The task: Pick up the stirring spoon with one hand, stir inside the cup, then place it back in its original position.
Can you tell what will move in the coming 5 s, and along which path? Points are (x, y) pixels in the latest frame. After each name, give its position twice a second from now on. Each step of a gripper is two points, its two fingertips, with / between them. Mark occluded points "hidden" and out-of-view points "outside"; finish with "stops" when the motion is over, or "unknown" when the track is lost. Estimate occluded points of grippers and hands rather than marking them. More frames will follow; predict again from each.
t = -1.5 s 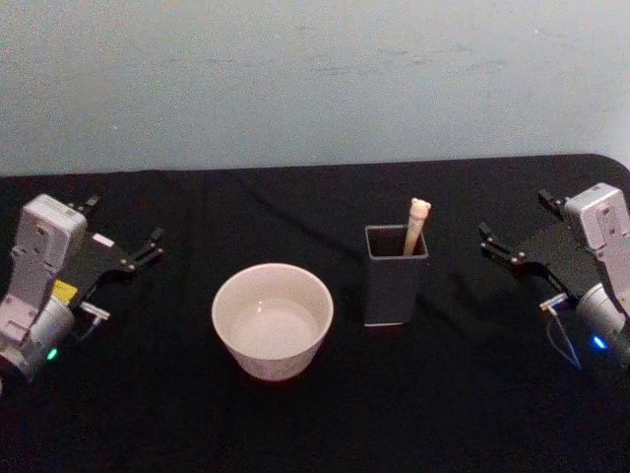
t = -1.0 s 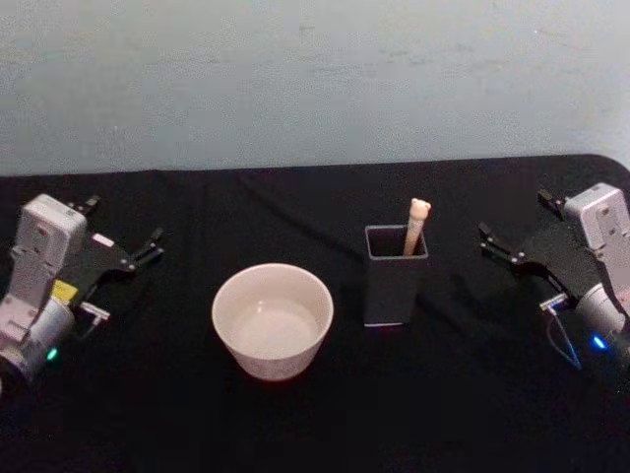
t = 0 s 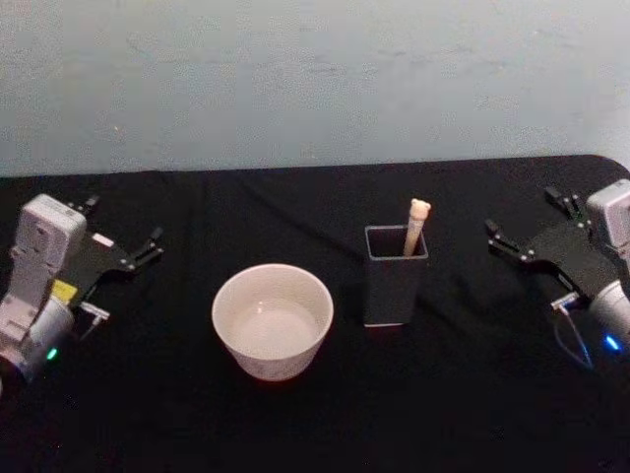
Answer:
metal spoon with cream handle: (408, 251) (408, 251) (408, 251) (408, 251) (408, 251) (408, 251) (408, 251) (411, 250) (411, 245) (413, 219) (407, 177)
robot's right gripper: (493, 226)/(550, 195) (466, 265)/(516, 228) (424, 249)/(473, 215) (406, 233)/(454, 202) (399, 224)/(446, 194) (399, 224)/(447, 194) (406, 218)/(438, 197) (418, 212)/(430, 205) (414, 211)/(425, 204) (425, 174)/(436, 168) (435, 114)/(447, 108)

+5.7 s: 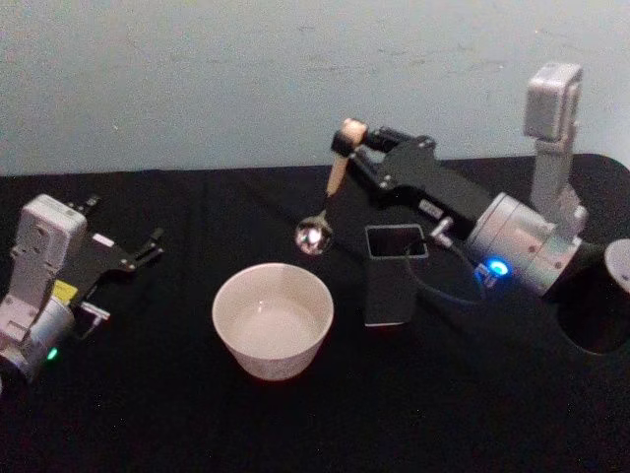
metal spoon with cream handle: (331, 188) (301, 244) (284, 286) (265, 292) (275, 269) (303, 273) (293, 289) (273, 305) (290, 283) (298, 292) (275, 299)
robot's right gripper: (338, 141)/(349, 133) (297, 203)/(306, 192) (278, 246)/(286, 234) (255, 256)/(263, 244) (264, 223)/(274, 213) (309, 231)/(318, 221) (284, 273)/(293, 262) (260, 267)/(269, 256) (283, 234)/(293, 224) (294, 256)/(303, 245) (260, 265)/(269, 254)

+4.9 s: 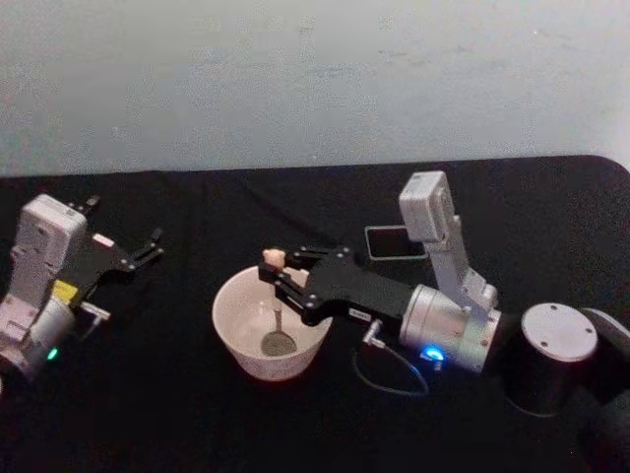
metal spoon with cream handle: (277, 305) (269, 279) (292, 280) (288, 295) (281, 283) (292, 255) (320, 203) (350, 180) (374, 188) (398, 196) (402, 221)
robot's right gripper: (267, 267)/(275, 256) (257, 239)/(266, 229) (288, 236)/(298, 226) (276, 265)/(284, 255) (270, 241)/(280, 231) (283, 220)/(293, 210) (318, 155)/(329, 147) (383, 97)/(395, 90) (411, 110)/(424, 103) (409, 146)/(421, 139) (403, 179)/(415, 173)

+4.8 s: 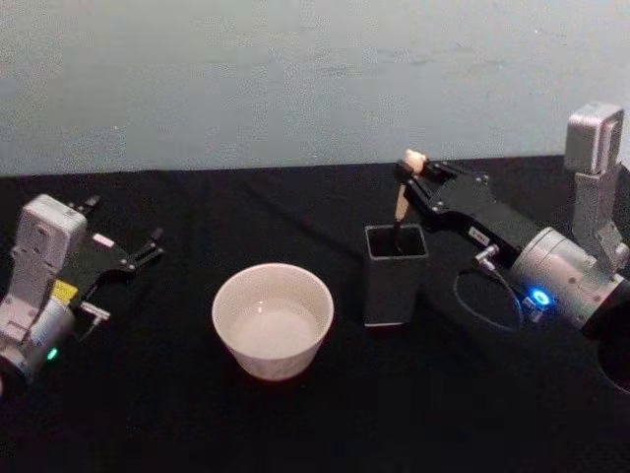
metal spoon with cream handle: (401, 212) (404, 236) (403, 244) (404, 247) (403, 247) (408, 251) stops
robot's right gripper: (404, 167)/(415, 161) (405, 193)/(416, 187) (404, 204)/(415, 199) (404, 208)/(415, 203) (402, 208)/(416, 202) (390, 212)/(425, 196) (385, 214)/(432, 191) (445, 151)/(509, 128) (458, 226)/(517, 209) stops

